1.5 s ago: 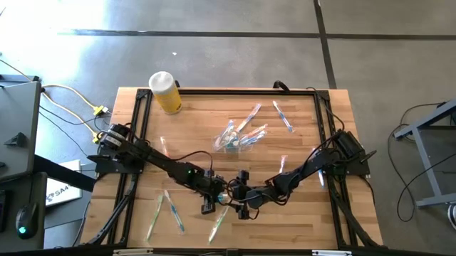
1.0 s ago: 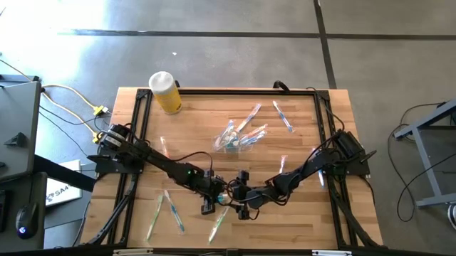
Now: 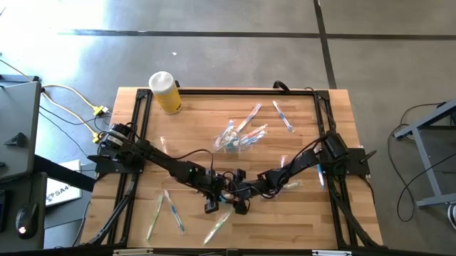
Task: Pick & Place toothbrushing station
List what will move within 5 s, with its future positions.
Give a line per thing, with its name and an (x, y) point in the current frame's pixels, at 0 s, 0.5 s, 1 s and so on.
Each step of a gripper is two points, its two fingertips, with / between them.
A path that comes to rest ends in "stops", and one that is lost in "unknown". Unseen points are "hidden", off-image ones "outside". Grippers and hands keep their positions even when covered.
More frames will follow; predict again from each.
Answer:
teal toothpaste tube: (228, 196) (228, 197) (227, 197) (239, 192) (246, 171) (246, 153) (241, 144) (235, 143) (233, 143) (231, 141) (231, 138)
robot's left gripper: (211, 194)/(212, 197) (212, 193)/(213, 197) (214, 189)/(214, 198) (211, 187)/(211, 198) (202, 173)/(202, 184) (203, 164)/(202, 176) (213, 155)/(212, 165) (212, 159)/(211, 169) (212, 171)/(209, 181) stops
robot's right gripper: (226, 202)/(227, 187) (228, 199)/(228, 194) (229, 200)/(229, 196) (242, 194)/(242, 190) (255, 171)/(256, 167) (256, 149)/(255, 145) (252, 143)/(250, 140) (243, 140)/(240, 138) (240, 139)/(237, 138) (240, 140)/(236, 140) (240, 141)/(233, 141)

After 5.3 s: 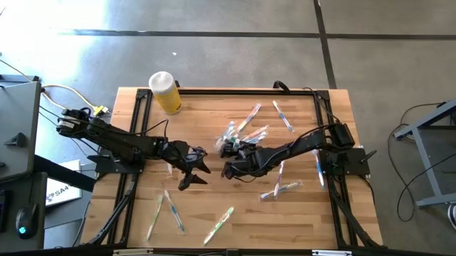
wrapped blue toothbrush: (283, 117) (283, 117) (283, 117) (283, 117) (283, 117) (283, 117) (283, 117) (283, 117) (282, 119) (283, 125) (278, 135)
robot's right gripper: (240, 142)/(228, 141) (242, 145)/(231, 143) (256, 138)/(260, 130) (283, 136)/(296, 125) (291, 115)/(305, 110) (282, 112)/(294, 107) (276, 117)/(287, 113) (278, 119)/(285, 117) (279, 119)/(280, 119) (275, 120)/(276, 120) (282, 133)/(283, 133)

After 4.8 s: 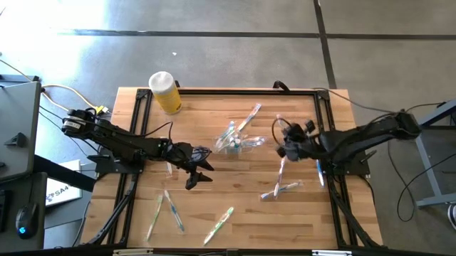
wrapped blue toothbrush: (284, 131) (269, 142) (255, 148) (246, 138) (239, 134) stops
robot's left gripper: (214, 171)/(212, 181) (214, 170)/(212, 180) (214, 170)/(213, 180) (214, 171)/(212, 181) (213, 171)/(212, 181) (214, 170)/(212, 181) (214, 170)/(212, 181) (214, 170)/(212, 181) (214, 170)/(213, 180) (219, 165)/(218, 176) (227, 123)/(230, 135)
robot's right gripper: (282, 130)/(283, 130) (271, 141)/(272, 140) (248, 145)/(249, 144) (242, 132)/(243, 132) (239, 132)/(240, 131) (241, 133)/(242, 132) (240, 135)/(241, 133) (240, 137)/(245, 130) (241, 138)/(247, 129) (242, 138)/(249, 129) (248, 162)/(253, 151)

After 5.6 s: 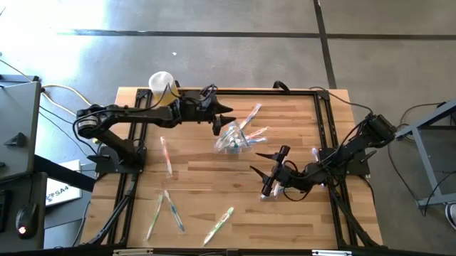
robot's left gripper: (233, 110)/(236, 118) (235, 114)/(237, 123) (236, 117)/(238, 122) (237, 123)/(237, 123) (241, 138)/(241, 138) (248, 142)/(248, 142) (247, 137)/(247, 143) (244, 130)/(244, 140) (210, 153)/(211, 162) (176, 165)/(180, 173) (158, 155)/(166, 159)
robot's right gripper: (250, 166)/(255, 154) (251, 164)/(256, 153) (251, 163)/(257, 152) (251, 162)/(257, 152) (251, 161)/(257, 150) (251, 161)/(257, 150) (252, 159)/(259, 148) stops

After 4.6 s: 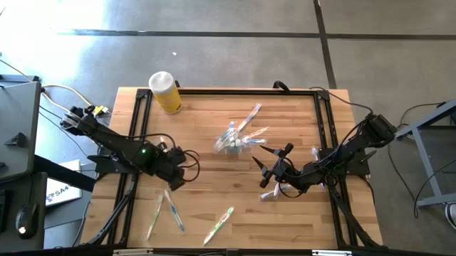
wrapped red toothbrush: (167, 156) (167, 156) (167, 157) (167, 155) (174, 152) (187, 149) (195, 142) (202, 135) (211, 132) (220, 132) (223, 136)
robot's left gripper: (177, 162)/(181, 170) (155, 156)/(163, 159) (163, 155)/(171, 158) (164, 157)/(171, 158) (173, 151)/(177, 153) (192, 148)/(192, 148) (202, 136)/(202, 137) (205, 142)/(205, 142) (211, 135)/(211, 135) (221, 134)/(221, 134) (222, 138)/(222, 139)
robot's right gripper: (253, 157)/(259, 147) (253, 157)/(259, 147) (251, 159)/(258, 149) (251, 160)/(257, 149) (251, 160)/(257, 150) (251, 160)/(257, 150) (251, 161)/(257, 151) (248, 163)/(253, 152) stops

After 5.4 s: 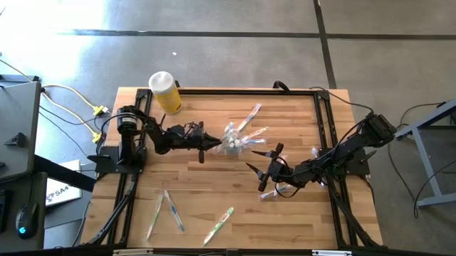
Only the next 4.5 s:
robot's left gripper: (222, 143)/(222, 143) (221, 142)/(221, 144) (221, 139)/(221, 146) (217, 136)/(217, 142) (200, 167)/(199, 174) (182, 190)/(187, 193) (168, 210)/(174, 211) (164, 203)/(171, 203) (167, 200)/(174, 200) (169, 197)/(173, 198)

